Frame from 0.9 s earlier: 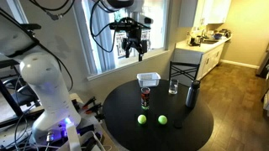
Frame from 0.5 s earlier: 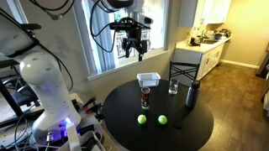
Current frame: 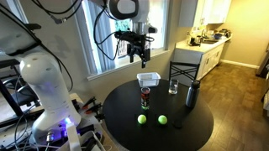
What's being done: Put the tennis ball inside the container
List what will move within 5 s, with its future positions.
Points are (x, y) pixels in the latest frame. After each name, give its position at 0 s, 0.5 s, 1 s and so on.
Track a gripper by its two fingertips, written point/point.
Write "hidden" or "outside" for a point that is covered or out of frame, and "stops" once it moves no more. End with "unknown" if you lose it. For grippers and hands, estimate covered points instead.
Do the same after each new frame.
gripper: (143, 68)/(132, 63) (151, 82)/(143, 74) (154, 93)/(147, 83) (160, 110)/(154, 100) (166, 112)/(161, 102) (166, 109)/(161, 100) (164, 113)/(160, 104) (163, 117)/(160, 107) (164, 122)/(160, 112) (165, 124)/(161, 115) (165, 120)/(163, 114)

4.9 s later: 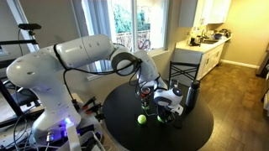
green tennis ball: (162, 118) (162, 117) (161, 106) (159, 89) (151, 85) (146, 85) (145, 87) (145, 88) (144, 99) (143, 101) (143, 102)
gripper: (165, 121)/(162, 114) (166, 120)/(163, 114) (168, 110)/(165, 104) (163, 91)/(160, 85) (154, 85)/(151, 80) (150, 87)/(147, 82) (149, 89)/(145, 84) (149, 88)/(145, 83) (150, 89)/(144, 81) stops

